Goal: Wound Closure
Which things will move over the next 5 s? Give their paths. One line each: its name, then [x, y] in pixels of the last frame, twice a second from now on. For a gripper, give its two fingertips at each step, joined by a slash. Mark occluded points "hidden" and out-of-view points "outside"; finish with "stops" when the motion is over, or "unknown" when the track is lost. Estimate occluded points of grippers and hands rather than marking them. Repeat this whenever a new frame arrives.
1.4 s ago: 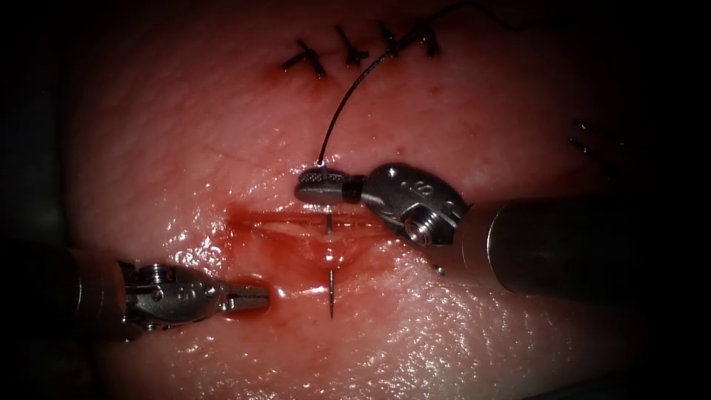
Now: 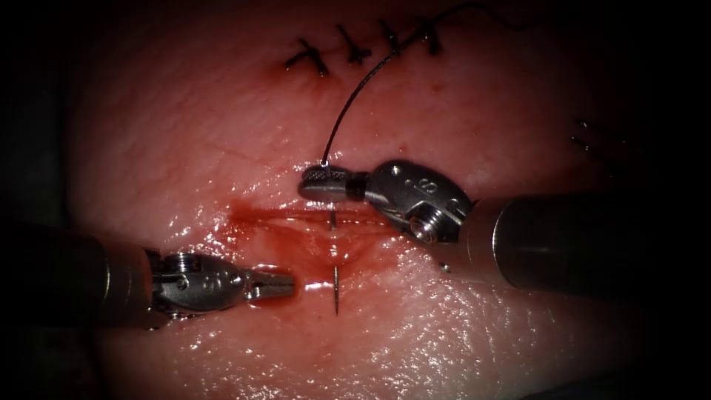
curved suture needle: [334, 241] [337, 235] [339, 224] [341, 207] [341, 191] [341, 174] [341, 165] [341, 163] [330, 155] [329, 168] [322, 194]
black suture thread: [394, 50] [399, 56] [404, 59] [409, 56] [410, 53] [406, 49] [404, 48] [419, 56] [371, 36] [326, 33] [311, 44]
left gripper: [293, 281]/[293, 291] [299, 285]/[299, 295] [302, 289]/[302, 299] [302, 292]/[302, 302] [302, 293]/[302, 303] [300, 293]/[300, 303] [299, 293]/[299, 303] stops
right gripper: [303, 176]/[299, 189] [305, 169]/[301, 183] [306, 157]/[303, 173] [308, 137]/[305, 154] [310, 119]/[307, 138] [312, 106]/[310, 123] [315, 97]/[312, 114] [319, 92]/[315, 109] [311, 88]/[307, 102] [302, 118]/[297, 129] [294, 153]/[289, 163]

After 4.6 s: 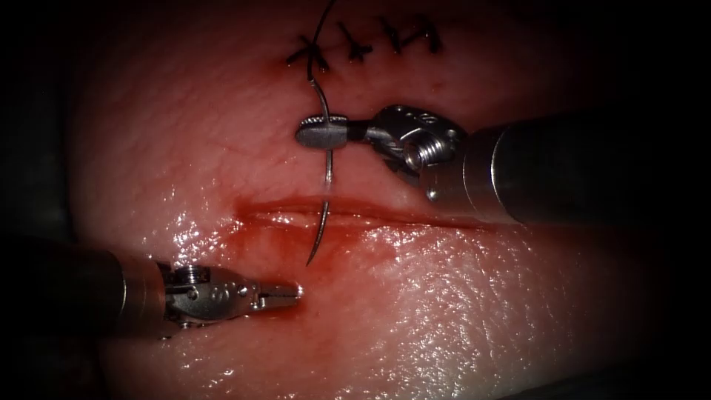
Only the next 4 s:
curved suture needle: [329, 172] [320, 200] [321, 223] [318, 207] [320, 198] [320, 173] [320, 168] [322, 171] [324, 178]
black suture thread: [318, 33] [309, 47] [351, 49] [314, 49] [310, 49] [303, 44] [317, 37] [309, 38] [308, 41]
left gripper: [298, 289]/[298, 300] [297, 289]/[297, 300] [297, 288]/[297, 299] [293, 268]/[294, 298] [289, 228]/[293, 314] [311, 218]/[314, 311] [341, 236]/[342, 257] [346, 233]/[348, 252] [342, 244]/[347, 263]
right gripper: [300, 126]/[295, 136] [292, 160]/[288, 170] [294, 169]/[287, 194] [325, 151]/[324, 184] [359, 146]/[361, 179] [359, 149]/[359, 186] [357, 152]/[358, 190] [356, 160]/[356, 198] [357, 161]/[355, 200]

